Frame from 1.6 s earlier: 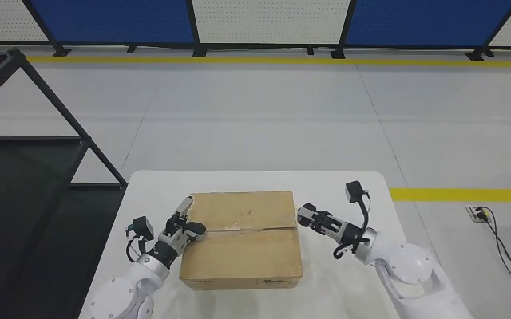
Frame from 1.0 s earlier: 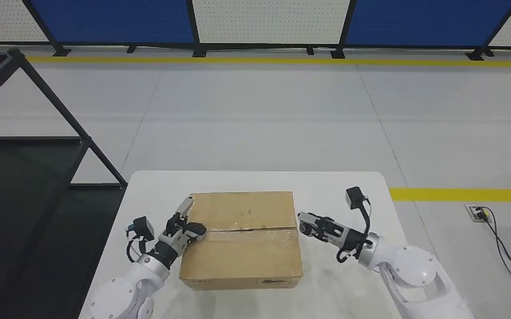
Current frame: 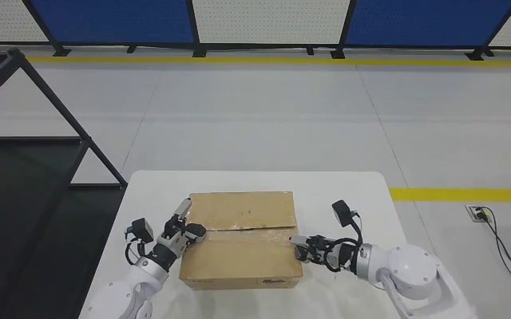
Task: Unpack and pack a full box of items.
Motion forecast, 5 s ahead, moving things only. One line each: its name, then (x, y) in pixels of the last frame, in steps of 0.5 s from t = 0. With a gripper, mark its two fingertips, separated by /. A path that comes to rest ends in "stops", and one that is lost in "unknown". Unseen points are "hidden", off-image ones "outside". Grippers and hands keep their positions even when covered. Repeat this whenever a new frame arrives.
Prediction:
clear tape strip: (244, 235) (243, 235) (243, 235) (243, 234) (241, 233) (239, 227) (240, 226) (241, 226) (242, 227) (243, 229) (243, 232)
robot's right gripper: (289, 237)/(297, 248) (286, 238)/(295, 250) (282, 231)/(288, 241) (284, 227)/(288, 234) (280, 228)/(281, 228) (276, 214)/(276, 214) (278, 211)/(278, 211) (281, 214)/(281, 214) (286, 219)/(286, 219) (289, 224)/(289, 224) (283, 217)/(300, 231)

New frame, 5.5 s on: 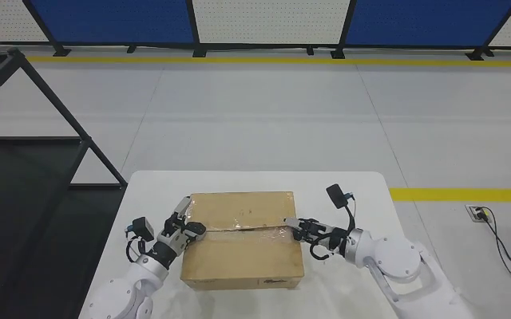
robot's right gripper: (284, 219)/(294, 227) (289, 226)/(290, 227) (288, 227)/(298, 238) (287, 233)/(296, 246) (280, 234)/(290, 246) (283, 237)/(283, 237) (277, 229)/(277, 229) (276, 224)/(276, 224) (278, 222)/(278, 223) (281, 225)/(281, 225) (284, 228)/(284, 228)

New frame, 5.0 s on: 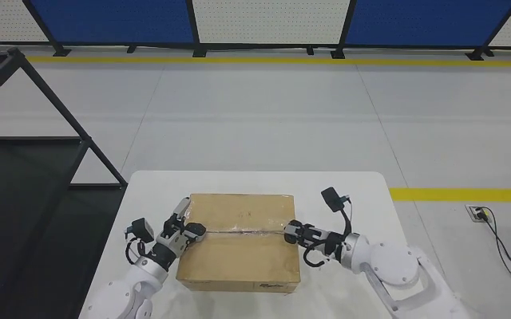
brown cardboard box: (240, 243) (240, 243) (240, 243) (240, 243) (240, 243) (240, 243) (240, 243) (240, 243) (240, 243) (241, 243) (250, 244)
robot's left gripper: (200, 228)/(186, 197) (204, 225)/(190, 195) (218, 224)/(211, 192) (217, 226)/(210, 193) (217, 226)/(210, 193) (217, 225)/(209, 193) (219, 225)/(211, 192) (215, 224)/(206, 191) (216, 225)/(206, 192) stops
robot's right gripper: (284, 228)/(284, 228) (283, 228)/(283, 228) (283, 229)/(283, 229) (281, 228)/(284, 230) (284, 214)/(305, 232) (263, 212)/(280, 224) (250, 229)/(251, 230) (238, 228)/(239, 228) (244, 228)/(244, 228) (259, 230)/(260, 230) (284, 229)/(284, 229)

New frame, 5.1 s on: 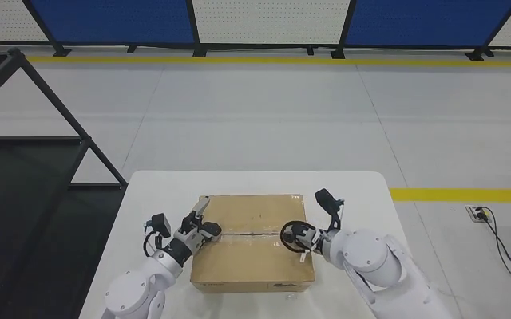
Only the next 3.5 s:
robot's left gripper: (215, 229)/(206, 196) (214, 231)/(203, 199) (200, 226)/(184, 196) (158, 232)/(127, 207) (128, 246)/(89, 226) (132, 247)/(93, 226) stops
robot's right gripper: (286, 229)/(286, 229) (300, 227)/(301, 227) (304, 228)/(305, 228) (255, 229)/(255, 229) (223, 225)/(223, 226) (212, 228)/(212, 229) (229, 224)/(229, 224) (277, 223)/(278, 224)

